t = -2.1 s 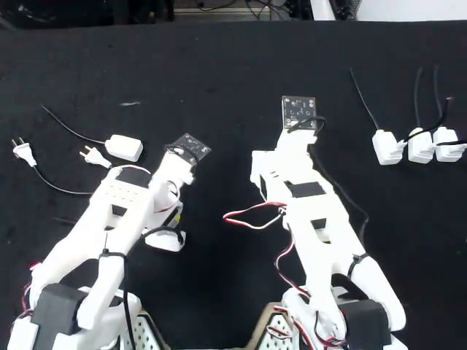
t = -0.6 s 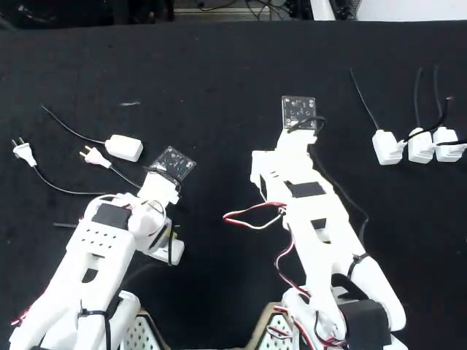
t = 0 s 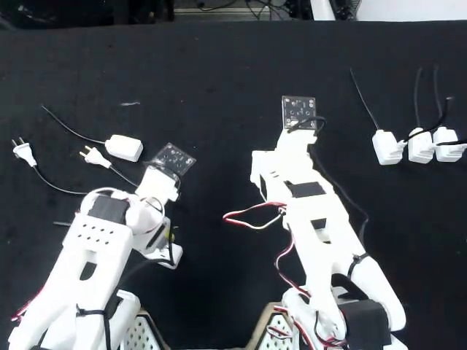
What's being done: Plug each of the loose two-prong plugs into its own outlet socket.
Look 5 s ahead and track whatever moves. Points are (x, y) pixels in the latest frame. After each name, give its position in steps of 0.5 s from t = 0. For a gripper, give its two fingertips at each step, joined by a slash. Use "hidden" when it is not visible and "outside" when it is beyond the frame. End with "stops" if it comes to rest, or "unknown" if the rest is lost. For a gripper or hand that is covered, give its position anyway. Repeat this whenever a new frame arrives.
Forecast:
white outlet socket with black cord: (162, 253) (162, 253) (164, 242) (164, 242) (164, 242) (168, 237) (173, 230) stops
left gripper: (172, 241)/(153, 246) (172, 241)/(153, 244) (177, 232)/(157, 233) (161, 224)/(141, 224) (150, 246)/(131, 241) (153, 241)/(138, 238) (156, 226)/(140, 226) (147, 208)/(128, 211) (133, 204)/(114, 209) (120, 212)/(101, 217) (164, 230)/(147, 233)

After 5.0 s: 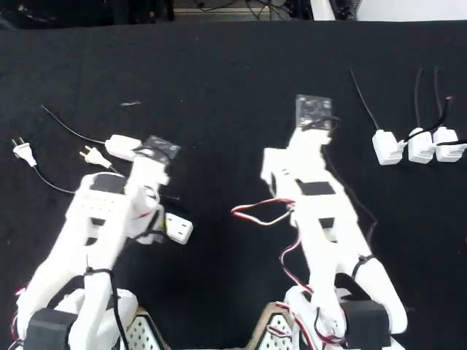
white outlet socket with black cord: (173, 227) (177, 216) (177, 212) (177, 212) (178, 215) (181, 220) stops
left gripper: (164, 230)/(147, 233) (187, 220)/(169, 222) (187, 209)/(168, 213) (129, 187)/(109, 192) (120, 203)/(101, 206) (117, 211)/(97, 214) (93, 191)/(70, 195) (44, 156)/(22, 165) (31, 147)/(17, 157) (23, 142)/(14, 150) (23, 141)/(14, 149)
right gripper: (295, 178)/(306, 177) (318, 175)/(330, 176) (318, 175)/(330, 176) (318, 175)/(330, 176) (318, 175)/(330, 176) (318, 175)/(330, 176) (317, 175)/(329, 176) (316, 175)/(328, 176) (314, 175)/(326, 176) (309, 175)/(321, 176) (309, 175)/(321, 176)

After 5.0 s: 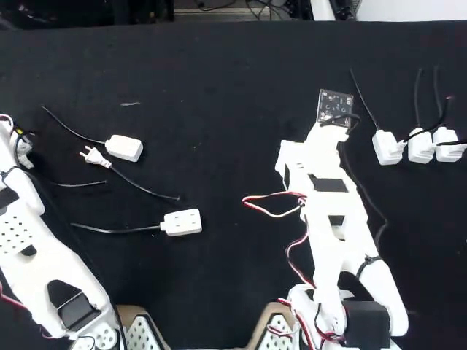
white two-prong plug with black cord: (21, 155) (60, 155) (99, 155) (173, 161) (223, 176) (230, 180) (230, 184) (231, 187) hidden hidden hidden
left gripper: (23, 141)/(14, 149) (64, 142)/(54, 147) (106, 143)/(95, 145) (185, 151)/(171, 149) (236, 169)/(221, 166) (244, 174)/(228, 170) (202, 166)/(181, 164) (160, 158)/(134, 159) (142, 163)/(114, 166) (140, 178)/(112, 181) (137, 193)/(111, 196)
right gripper: (309, 175)/(321, 176) (316, 176)/(327, 177) (322, 176)/(333, 178) (326, 176)/(338, 179) (326, 176)/(338, 179) (326, 176)/(338, 179) (314, 177)/(329, 179) (302, 178)/(320, 179) (283, 182)/(303, 182) (259, 188)/(280, 186) (234, 194)/(256, 191)

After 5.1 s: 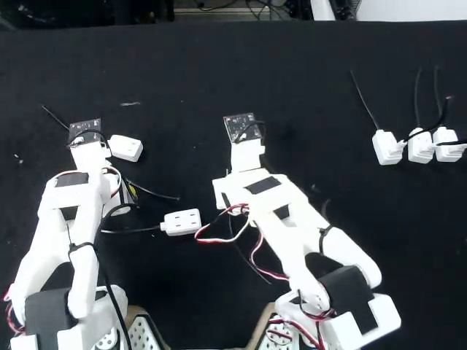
white two-prong plug with black cord: hidden hidden hidden hidden hidden (216, 188) (228, 184) (226, 185) (225, 178) (221, 178) (185, 198)
left gripper: (136, 196)/(111, 199) (136, 197)/(111, 200) (136, 197)/(111, 199) (136, 196)/(111, 199) (136, 196)/(111, 199) (136, 196)/(111, 199) (136, 196)/(111, 199) (136, 196)/(111, 199) (136, 196)/(111, 199) (135, 195)/(110, 198) (131, 188)/(103, 192)
right gripper: (229, 195)/(252, 192) (225, 192)/(244, 187) (220, 193)/(236, 187) (215, 202)/(228, 194) (212, 203)/(224, 195) (216, 196)/(228, 188) (226, 191)/(237, 182) (223, 192)/(234, 183) (222, 185)/(234, 177) (217, 184)/(228, 176) (184, 206)/(191, 194)

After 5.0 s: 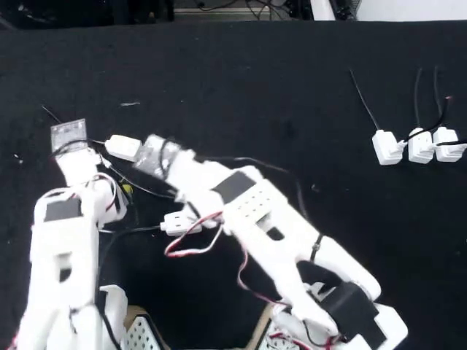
white two-prong plug with black cord: (185, 198) hidden hidden (153, 203) (153, 203) (153, 203) (154, 205) stops
left gripper: (131, 188)/(103, 192) (116, 175)/(87, 182) (125, 176)/(94, 182) (133, 177)/(100, 182) (137, 179)/(105, 180) (141, 180)/(109, 179) (143, 179)/(110, 179) (144, 178)/(111, 180) (144, 180)/(111, 182) stops
right gripper: (184, 206)/(191, 194) (158, 209)/(164, 198) (155, 209)/(162, 198) (153, 209)/(160, 198) (154, 210)/(160, 198) (154, 210)/(160, 198) (155, 212)/(162, 199) (158, 214)/(163, 202) stops

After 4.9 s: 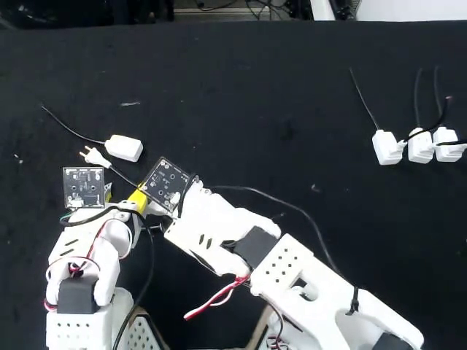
white two-prong plug with black cord: (155, 208) (160, 205) (161, 205) (161, 200) (164, 189) (158, 198) (156, 200) (157, 200) hidden hidden hidden
left gripper: (144, 182)/(112, 183) (147, 184)/(114, 184) (149, 185)/(116, 185) (146, 184)/(114, 184) (141, 184)/(109, 186) (139, 176)/(107, 180) (139, 177)/(107, 181) (141, 179)/(109, 182) (127, 174)/(95, 180) (135, 177)/(103, 182) (138, 181)/(106, 184)
right gripper: (158, 214)/(163, 202) (162, 212)/(169, 200) (163, 212)/(169, 199) (163, 208)/(170, 196) (165, 199)/(173, 188) (159, 207)/(167, 195) (158, 209)/(166, 198) (158, 210)/(166, 198) (153, 221)/(160, 209) stops

